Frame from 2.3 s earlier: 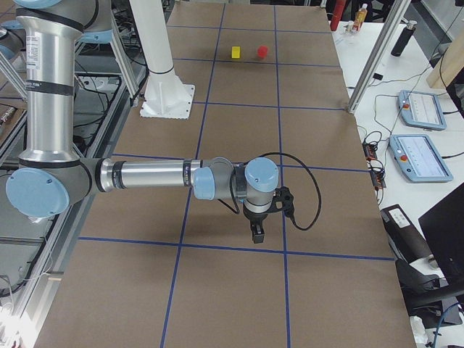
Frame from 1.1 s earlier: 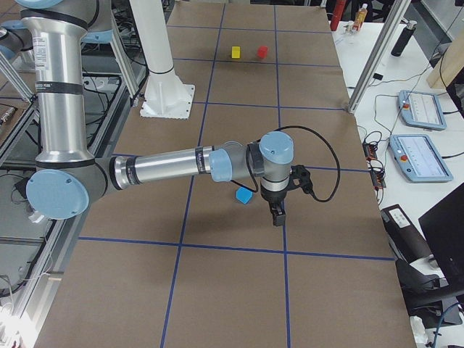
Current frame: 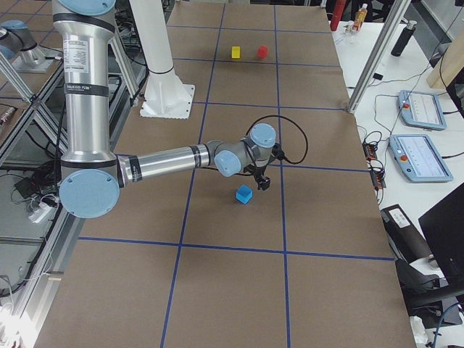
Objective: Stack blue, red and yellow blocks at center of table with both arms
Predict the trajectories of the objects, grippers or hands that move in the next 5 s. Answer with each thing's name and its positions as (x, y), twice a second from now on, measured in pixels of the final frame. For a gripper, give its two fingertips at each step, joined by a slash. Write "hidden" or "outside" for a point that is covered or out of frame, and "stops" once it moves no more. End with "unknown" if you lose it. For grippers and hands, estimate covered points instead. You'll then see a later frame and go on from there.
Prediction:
blue block: (244, 194) (244, 194) (244, 194) (245, 190) (255, 165) (265, 141) (269, 112) (268, 98) (265, 99) stops
robot's right gripper: (246, 172)/(259, 188) (243, 178)/(256, 194) (241, 184)/(253, 199) (240, 184)/(252, 198) (247, 183)/(254, 192) (267, 143)/(274, 153) (271, 101)/(273, 109) (273, 93)/(271, 100) (269, 96)/(267, 103) (267, 97)/(265, 103) (266, 95)/(264, 105)

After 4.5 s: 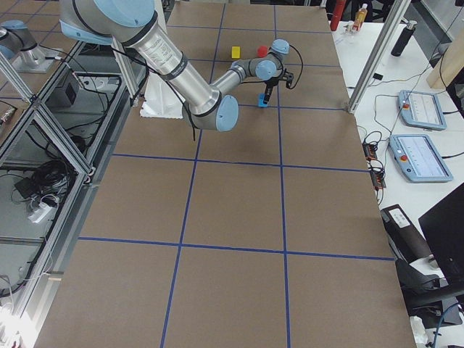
red block: (262, 52) (262, 52) (262, 52) (262, 52) (262, 52) (262, 52) (262, 52) (262, 52) (262, 52) (266, 49) (270, 46)
robot's left gripper: outside outside outside (263, 2)/(260, 9) (260, 24)/(255, 31) (261, 38)/(256, 45) (264, 42)/(259, 49) (266, 44)/(261, 52) (264, 48)/(260, 54) (263, 47)/(260, 52) (271, 43)/(268, 48)
robot's right gripper: (267, 97)/(265, 103) (266, 95)/(264, 105) (272, 87)/(270, 99) (284, 91)/(283, 105) (288, 114)/(290, 130) (287, 121)/(289, 138) (286, 123)/(288, 139) (286, 122)/(288, 139) (286, 123)/(287, 139) (290, 125)/(292, 143) (296, 152)/(302, 171)

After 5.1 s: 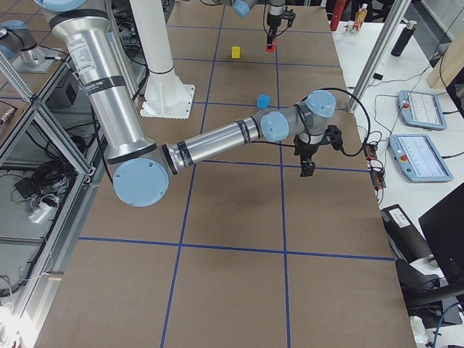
red block: (270, 46) (270, 58) (269, 69) (268, 80) (267, 85) (265, 90) (265, 91) stops
robot's left gripper: (271, 43)/(269, 49) (267, 57)/(266, 63) (269, 72)/(267, 77) (268, 77)/(266, 82) (267, 84)/(264, 89) (266, 87)/(263, 92) (268, 89)/(265, 94) (268, 90)/(264, 96) (266, 91)/(263, 97) (268, 88)/(262, 96) (268, 64)/(263, 73)
robot's right gripper: (296, 156)/(302, 176) (287, 190)/(296, 212) (274, 211)/(283, 235) (264, 220)/(271, 245) stops

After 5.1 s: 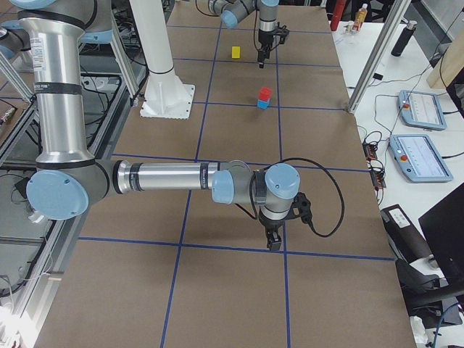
yellow block: (236, 52) (236, 52) (236, 52) (236, 52) (236, 52) (236, 52) (236, 52) (236, 52) (238, 52) (242, 54) (253, 64)
robot's left gripper: (267, 60)/(261, 69) (251, 33)/(248, 41) (245, 34)/(246, 42) (239, 41)/(239, 50) (238, 41)/(237, 50) (237, 44)/(236, 53) (236, 48)/(235, 57) (234, 51)/(233, 58) (232, 50)/(231, 55) (241, 52)/(239, 57) (255, 63)/(253, 68)

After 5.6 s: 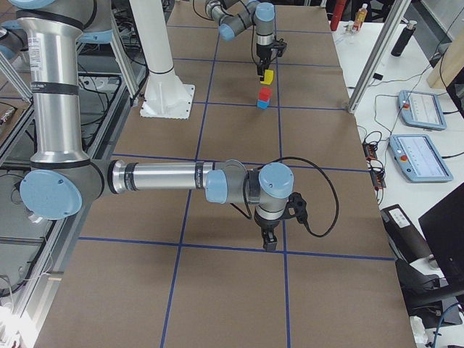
yellow block: (267, 77) (266, 81) (266, 84) stops
robot's left gripper: (265, 75)/(262, 81) (266, 80)/(263, 85) (265, 82)/(261, 88) (263, 84)/(259, 89) (263, 84)/(260, 90) (265, 82)/(259, 91) (272, 61)/(268, 70) (273, 26)/(269, 33) outside/(269, 6) outside outside
robot's right gripper: (260, 220)/(267, 246) (260, 221)/(266, 246) (260, 221)/(266, 246) (260, 221)/(266, 246) (260, 221)/(266, 246) (261, 220)/(267, 246) (262, 219)/(268, 245) (259, 223)/(265, 249) (258, 225)/(263, 251) (256, 227)/(261, 253) (254, 228)/(258, 254)

